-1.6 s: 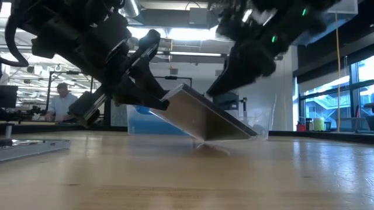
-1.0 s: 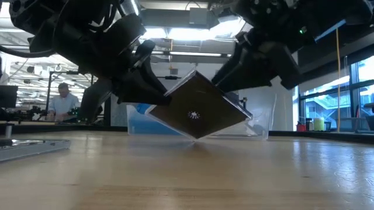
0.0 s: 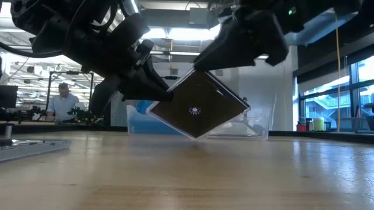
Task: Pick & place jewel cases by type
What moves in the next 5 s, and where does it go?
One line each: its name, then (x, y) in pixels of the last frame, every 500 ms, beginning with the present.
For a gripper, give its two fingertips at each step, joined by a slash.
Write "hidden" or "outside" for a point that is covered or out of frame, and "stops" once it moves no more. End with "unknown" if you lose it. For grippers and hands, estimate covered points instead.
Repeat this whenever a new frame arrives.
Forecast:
clear jewel case with black tray: (197, 103) (197, 103) (198, 103) (201, 102) (205, 102) (211, 91) (221, 63) (228, 36) (226, 19) (223, 16) (221, 15)
robot's left gripper: (173, 96)/(172, 97) (173, 95)/(173, 97) (173, 95)/(172, 97) (173, 95)/(172, 98) (173, 96)/(172, 99) (171, 59)/(169, 59) (168, 60)/(169, 57) (178, 22)/(178, 18) (179, 18)/(179, 11) (180, 35)/(180, 17) (178, 28)/(176, 8)
robot's right gripper: (196, 70)/(195, 64) (190, 74)/(189, 68) (190, 72)/(190, 70) (192, 75)/(192, 73) (194, 78)/(194, 76) (202, 71)/(201, 68) (219, 43)/(217, 38) (233, 19)/(231, 12) (232, 3)/outside outside outside

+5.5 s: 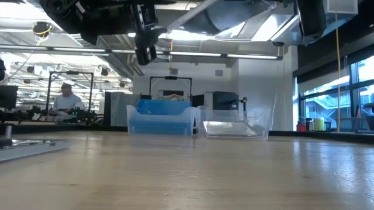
clear jewel case with black tray: (220, 13) (219, 12) (209, 10) (198, 7) (193, 6) (191, 4) (188, 5) (184, 10) (180, 15) (169, 25) (174, 25)
robot's left gripper: (178, 24)/(176, 4) (177, 32)/(177, 13) (177, 33)/(176, 13) (176, 27)/(174, 8) (176, 22)/(175, 14) (177, 16)/(176, 10) (177, 14)/(176, 9) (177, 12)/(176, 8) (176, 9)/(175, 5) (176, 7)/(175, 5) (179, 8)/(178, 6)
robot's right gripper: outside outside outside outside outside outside outside outside outside (219, 9)/outside (232, 42)/(239, 55)

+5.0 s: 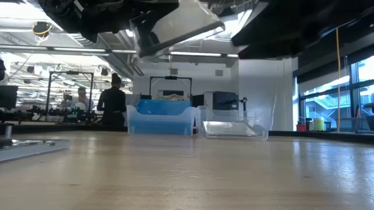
clear jewel case with black tray: (174, 25) (184, 19) (184, 14) (185, 9) (185, 6) (186, 8) (187, 10) (189, 16) (199, 27) (216, 39) (232, 54)
robot's left gripper: (179, 8)/(178, 6) outside outside outside outside outside outside outside (164, 9)/outside (159, 33)/(154, 22) (160, 26)/(154, 14)
robot's right gripper: (232, 42)/(239, 55) (223, 45)/(234, 46) (211, 36)/(213, 49) (213, 20)/(215, 34) (211, 13)/(212, 26) (211, 18)/(211, 21) (211, 21)/(211, 23) (212, 23)/(212, 25) (213, 32)/(214, 34) (230, 39)/(231, 40) (255, 53)/(255, 54)

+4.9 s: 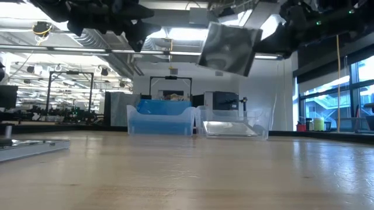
clear jewel case with black tray: (230, 49) (233, 71) (231, 91) (229, 103) (230, 110) (236, 122) (238, 125) (238, 125) (236, 125) stops
clear plastic bin: (233, 122) (233, 122) (233, 122) (233, 122) (234, 122) (241, 122) (244, 122) (244, 122) (241, 123) (238, 123) (237, 123)
shiny clear jewel case: (230, 130) (230, 130) (230, 130) (230, 130) (231, 130) (238, 130) (240, 130) (240, 130) (238, 130) stops
robot's left gripper: (160, 27)/(154, 15) (157, 13)/outside (158, 30)/(146, 15) (152, 19)/(137, 1) (151, 13)/outside (151, 14)/outside (150, 15)/outside (149, 19)/(131, 3) (148, 22)/(130, 5) (145, 26)/(128, 9) (99, 69)/(87, 50)
robot's right gripper: (252, 49)/(252, 50) (257, 67)/(257, 68) (252, 87)/(252, 88) (249, 97)/(248, 99) (252, 110)/(252, 112) (252, 111)/(252, 114) (252, 92)/(249, 95) (275, 108)/(266, 109) (237, 130)/(234, 126) (222, 122)/(220, 119) (193, 92)/(191, 93)

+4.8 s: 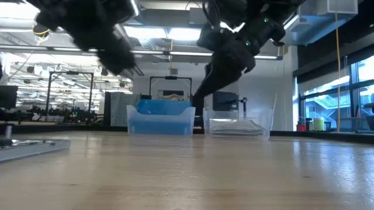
clear jewel case with black spine: (9, 148) (9, 148) (9, 148) (11, 148) (16, 149) (25, 149) (44, 148) stops
robot's left gripper: (136, 62)/(125, 48) (43, 66)/(26, 42) outside (16, 126)/outside (23, 135)/(2, 139) (58, 132)/(45, 138) (127, 125)/(121, 131) (83, 76)/(74, 67) outside outside outside
robot's right gripper: (198, 98)/(196, 99) (190, 89)/(188, 90) (188, 90)/(189, 91) (188, 90)/(189, 91) (189, 90)/(189, 91) (189, 90)/(189, 91) (193, 94)/(193, 95) (169, 89)/(167, 91) (165, 94)/(163, 94) (164, 92)/(162, 93) (165, 110)/(164, 109)

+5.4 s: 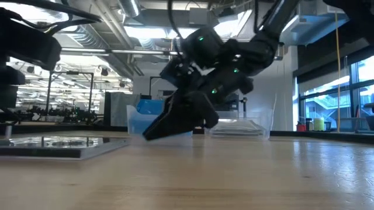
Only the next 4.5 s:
clear jewel case with black spine: (58, 146) (69, 146) (80, 146) (89, 145) (95, 145) (105, 140) (112, 138) (113, 140) (115, 141) (116, 142)
robot's left gripper: outside (26, 145)/(14, 155) (46, 143)/(32, 153) (56, 145)/(47, 153) (61, 148)/(53, 154) (67, 147)/(59, 152) (85, 137)/(86, 142) (83, 136)/(81, 141) (73, 143)/(69, 146) (75, 142)/(72, 145)
robot's right gripper: (146, 138)/(144, 135) (144, 153)/(140, 149) (167, 170)/(161, 165) (176, 178)/(170, 171) (183, 184)/(177, 175) (184, 184)/(179, 175) (188, 186)/(181, 178) (184, 181)/(182, 174) (192, 170)/(191, 164) (187, 167)/(188, 162)

